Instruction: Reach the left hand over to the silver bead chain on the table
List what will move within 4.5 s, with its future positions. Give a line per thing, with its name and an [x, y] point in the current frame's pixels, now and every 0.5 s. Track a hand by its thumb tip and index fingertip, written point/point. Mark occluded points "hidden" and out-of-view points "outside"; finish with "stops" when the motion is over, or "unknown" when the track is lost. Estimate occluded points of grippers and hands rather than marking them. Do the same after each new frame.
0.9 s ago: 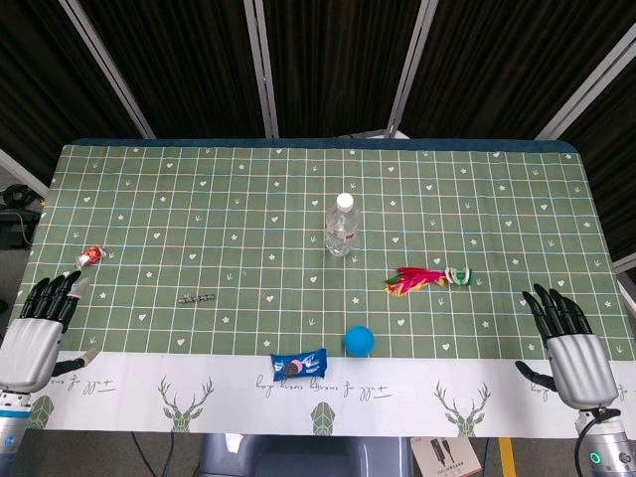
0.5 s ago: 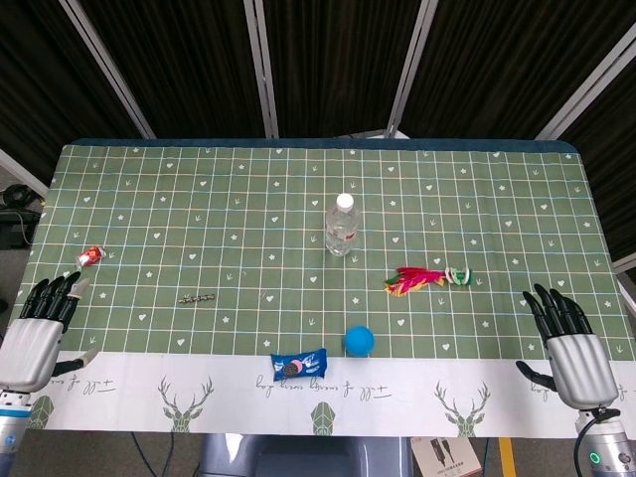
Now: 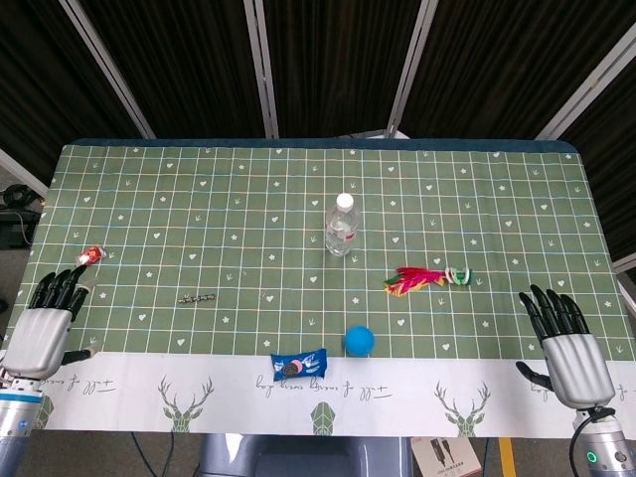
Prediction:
silver bead chain: [197, 299] [197, 299] [197, 299] [197, 299] [197, 296] [199, 297] [197, 293] [199, 273] [223, 273] [244, 281]
left robot hand: [102, 344]/[96, 279] [141, 318]/[142, 281] [173, 311]/[171, 285] [180, 303]/[178, 294] [183, 303]/[182, 294] [184, 303]/[184, 295] [182, 297]/[183, 287] [187, 277]/[191, 268] [212, 276]/[218, 266] [235, 283]/[241, 274]

